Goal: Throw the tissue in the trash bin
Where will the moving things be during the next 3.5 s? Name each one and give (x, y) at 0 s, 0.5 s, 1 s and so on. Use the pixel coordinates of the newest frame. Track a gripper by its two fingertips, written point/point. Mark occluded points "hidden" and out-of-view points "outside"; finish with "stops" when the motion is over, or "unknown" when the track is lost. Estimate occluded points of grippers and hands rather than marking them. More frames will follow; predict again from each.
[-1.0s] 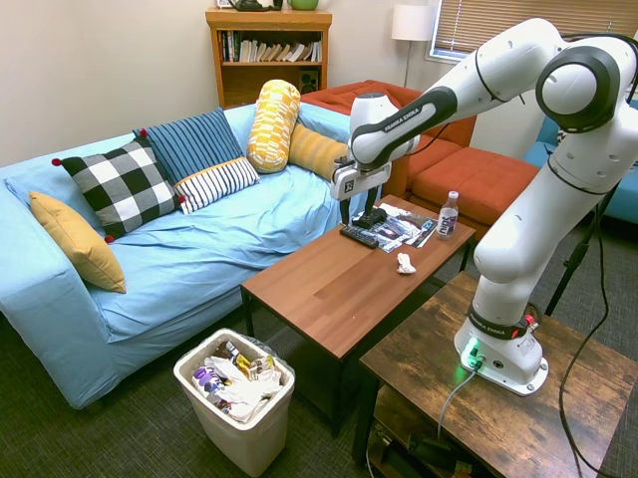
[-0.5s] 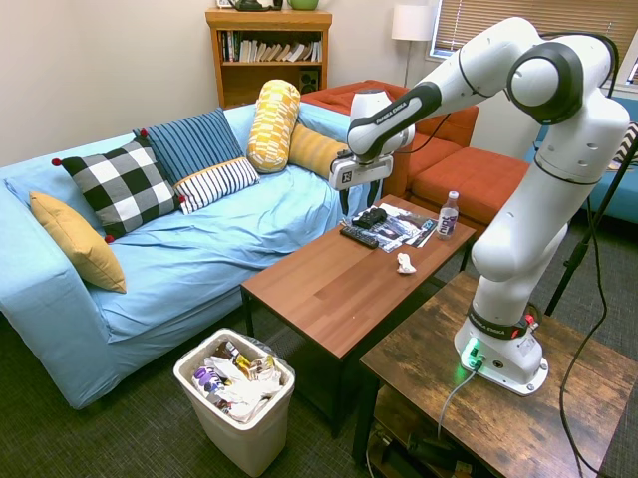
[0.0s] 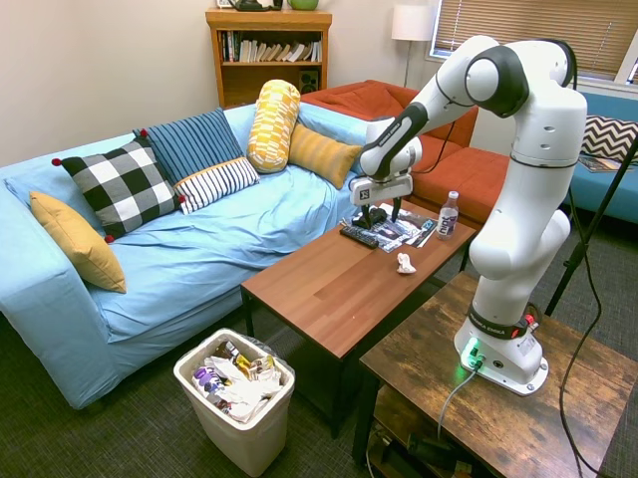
crumpled white tissue: (406, 264) (406, 264) (406, 264) (406, 264) (403, 265) (387, 241) (328, 244) (275, 256)
robot gripper: (368, 227)/(393, 221) (397, 256)/(421, 250) (398, 267)/(421, 262) (396, 265)/(414, 262) (397, 265)/(406, 263) (380, 237)/(388, 235) (320, 241)/(327, 238) (267, 254)/(273, 250)

